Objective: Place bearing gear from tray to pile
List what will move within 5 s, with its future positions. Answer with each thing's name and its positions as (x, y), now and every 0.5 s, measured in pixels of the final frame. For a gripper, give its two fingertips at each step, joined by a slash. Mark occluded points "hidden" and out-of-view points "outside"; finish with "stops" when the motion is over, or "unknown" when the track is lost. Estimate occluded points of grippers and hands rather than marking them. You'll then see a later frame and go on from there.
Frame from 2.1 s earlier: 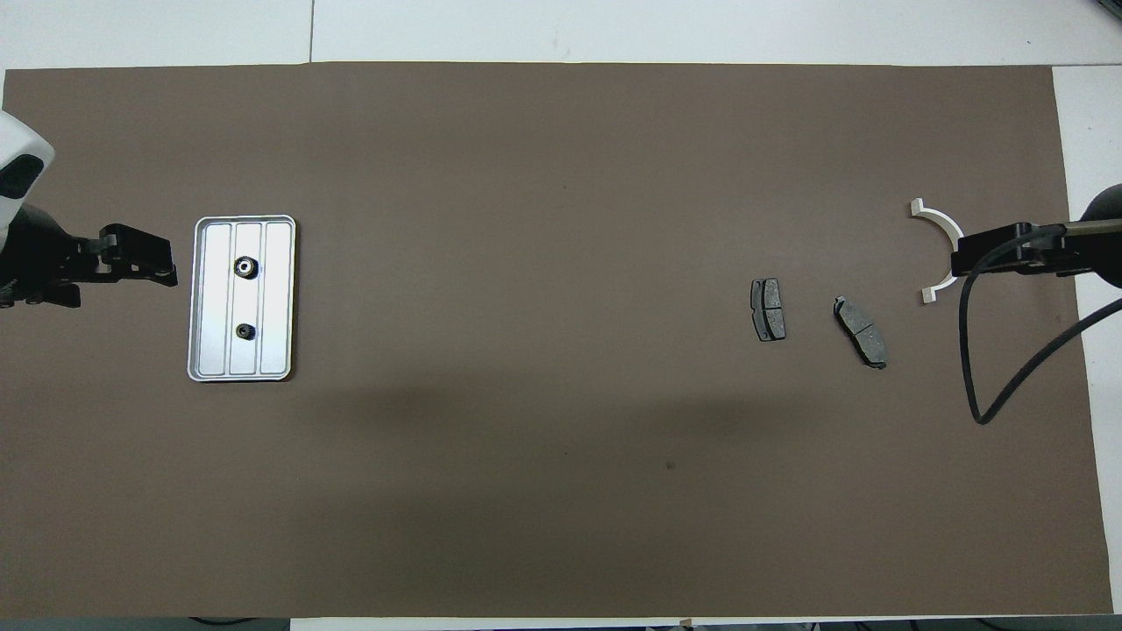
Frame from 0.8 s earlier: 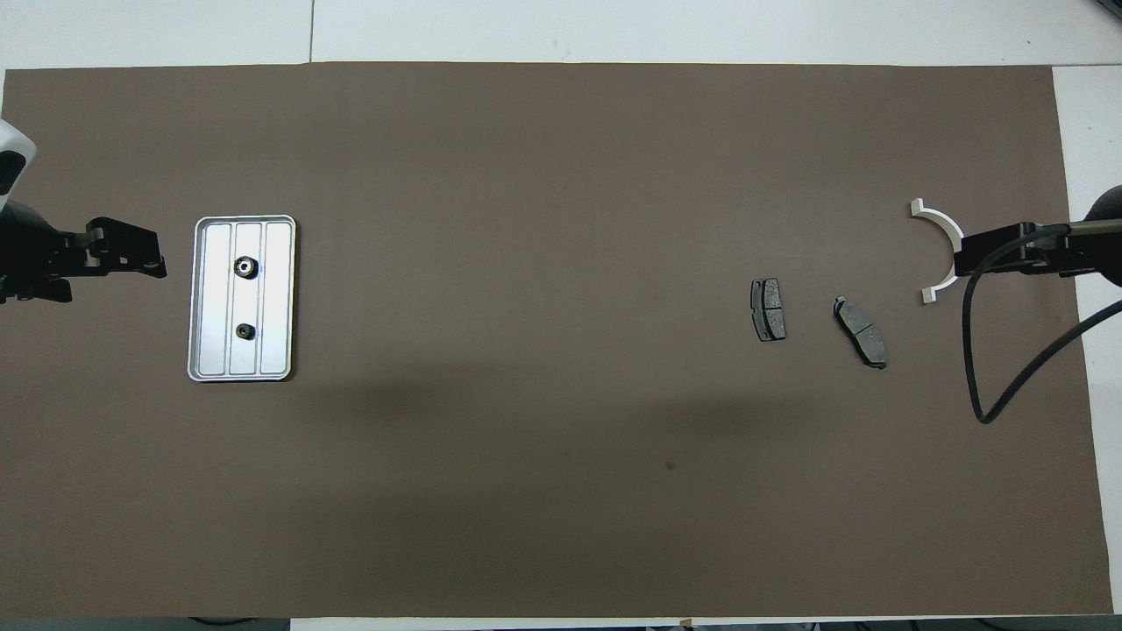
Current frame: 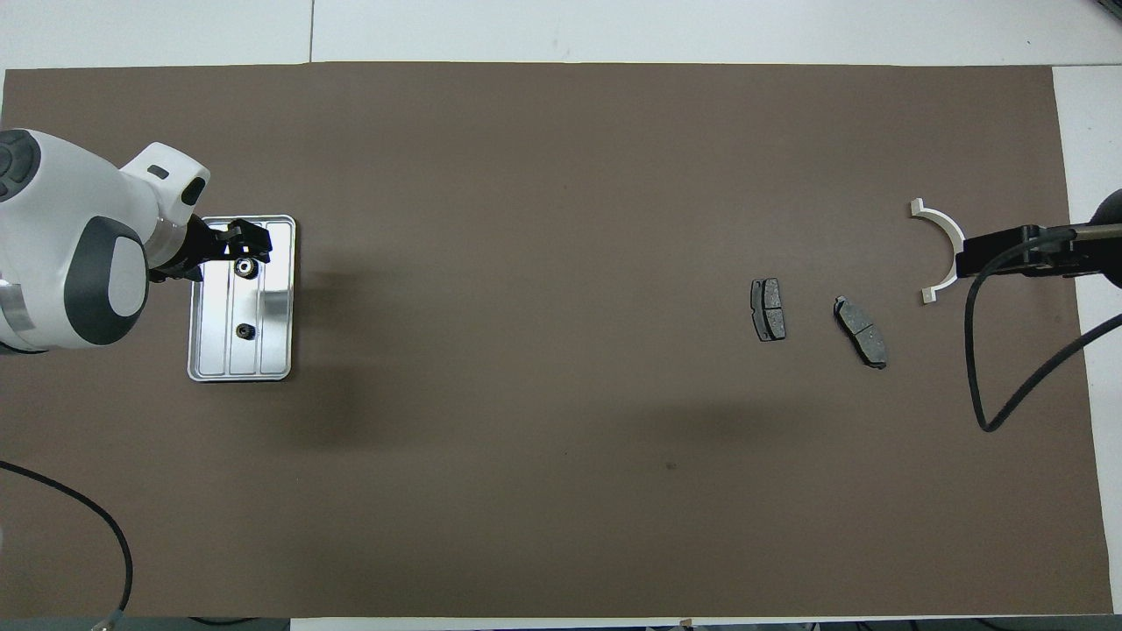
larger black bearing gear: (245, 268) (245, 268) (245, 268) (245, 268) (245, 268) (277, 264) (434, 258) (497, 302) stops
robot's left gripper: (263, 253)/(202, 271) (262, 251)/(219, 264) (256, 255)/(219, 265) (258, 255)/(222, 265) (260, 258)/(229, 266) (288, 240)/(266, 249) (459, 248)/(440, 261) (507, 288)/(488, 299) (504, 294)/(482, 307) (422, 273)/(363, 300) (266, 290)/(203, 307)
robot's right gripper: (1065, 264)/(965, 264) (1083, 277)/(980, 277) (1084, 277)/(980, 277) (1086, 276)/(982, 277) (1093, 277)/(989, 277) (1095, 277)/(992, 276) (1098, 277)/(995, 276) (1104, 282)/(1001, 280) (1095, 292)/(992, 291) (1072, 301)/(970, 298) (882, 335)/(788, 319)

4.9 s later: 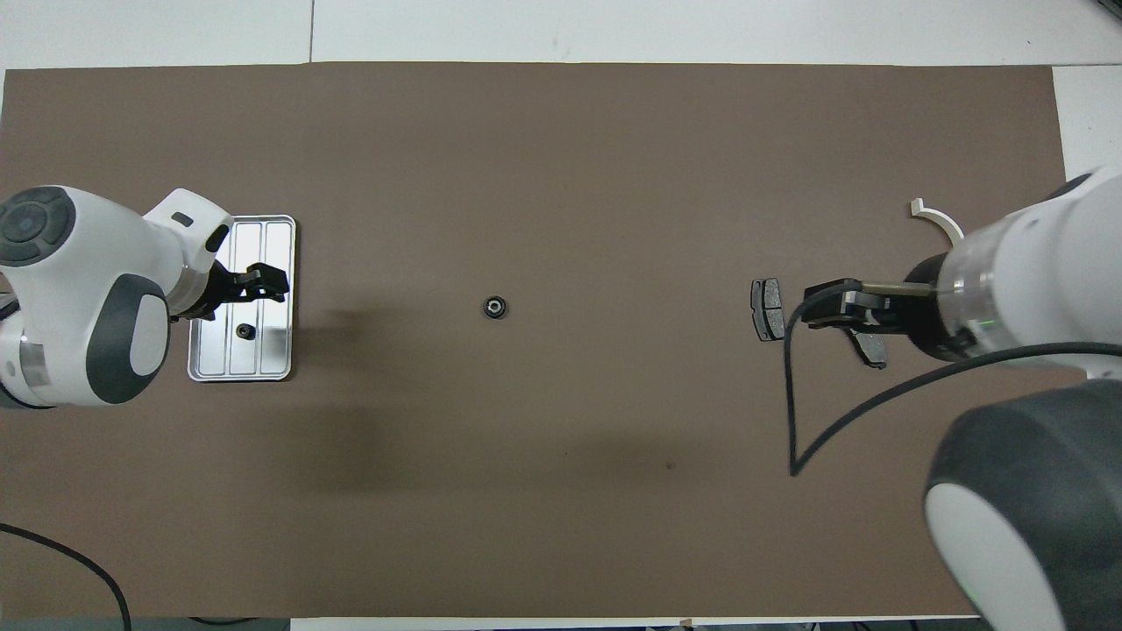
smaller black bearing gear: (245, 331) (245, 331) (245, 331) (245, 331) (245, 331) (245, 331) (245, 331) (235, 318) (214, 292) (262, 271) hidden
robot's left gripper: (280, 292)/(217, 309) (235, 288)/(172, 308) (242, 298)/(184, 314) (248, 310)/(204, 321) (263, 317)/(220, 327) (262, 321)/(225, 329) (262, 321)/(226, 329) (254, 322)/(238, 325) (224, 284)/(207, 289) (317, 257)/(301, 264) (492, 273)/(477, 280)
robot's right gripper: (919, 330)/(823, 316) (707, 351)/(629, 325) (600, 331)/(535, 302) (533, 326)/(476, 299) (521, 324)/(469, 298) (520, 322)/(469, 296) (513, 316)/(476, 296) (503, 309)/(484, 299) (526, 290)/(506, 280) (698, 222)/(670, 218) (867, 176)/(840, 181)

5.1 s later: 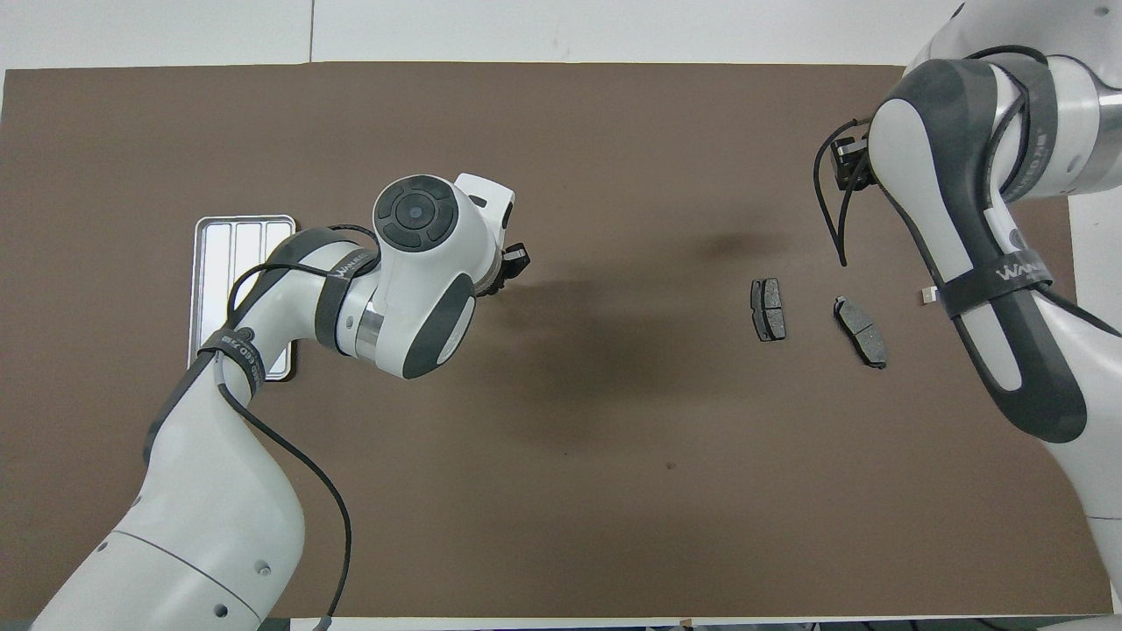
robot's left gripper: (496, 278)/(482, 284) (499, 287)/(479, 296) (400, 222)/(345, 258) (208, 255)/(133, 293) (191, 258)/(115, 296) (176, 263)/(95, 289) (182, 266)/(100, 290) (163, 270)/(80, 294) (149, 272)/(65, 296) stops
robot's right gripper: (869, 175)/(843, 181) (834, 207)/(812, 212) (834, 206)/(813, 211) (834, 204)/(795, 212) (731, 228)/(660, 223) (588, 315)/(521, 293) (526, 325)/(469, 300) (529, 322)/(476, 297) (522, 321)/(474, 298) (510, 311)/(479, 296) (502, 305)/(488, 299)

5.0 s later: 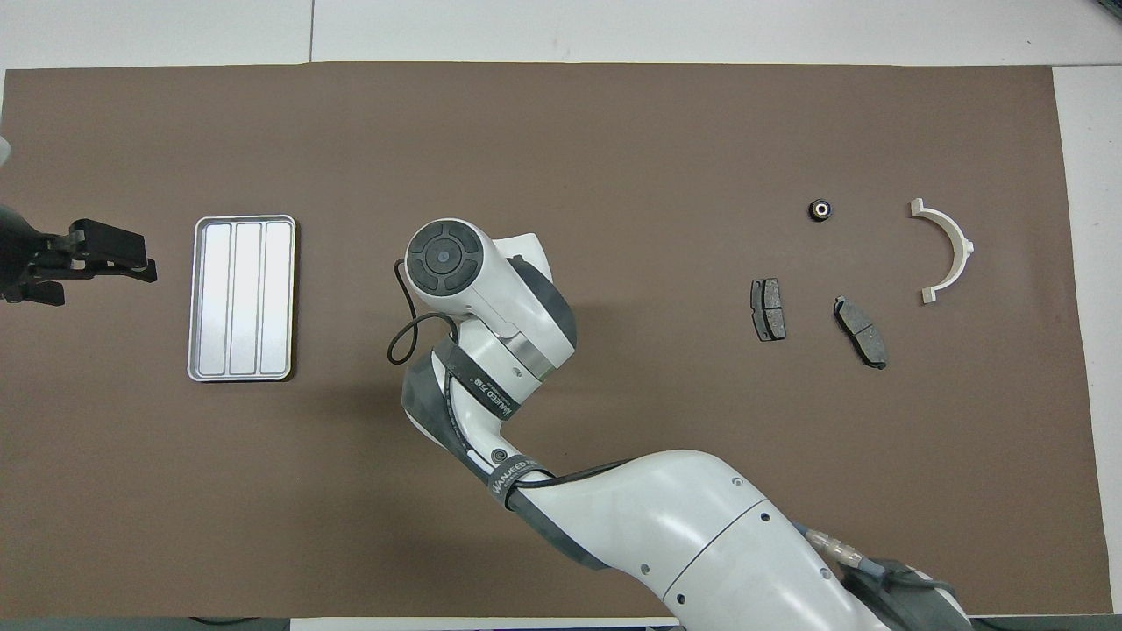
robot's right gripper: (502, 305)/(488, 299) (540, 282)/(526, 277) (696, 206)/(678, 205) (774, 195)/(758, 197) (774, 206)/(759, 207) (768, 207)/(753, 209) (790, 201)/(734, 208) (814, 190)/(753, 196) (894, 192)/(821, 194) (1027, 240)/(931, 245) (1056, 297)/(953, 304)

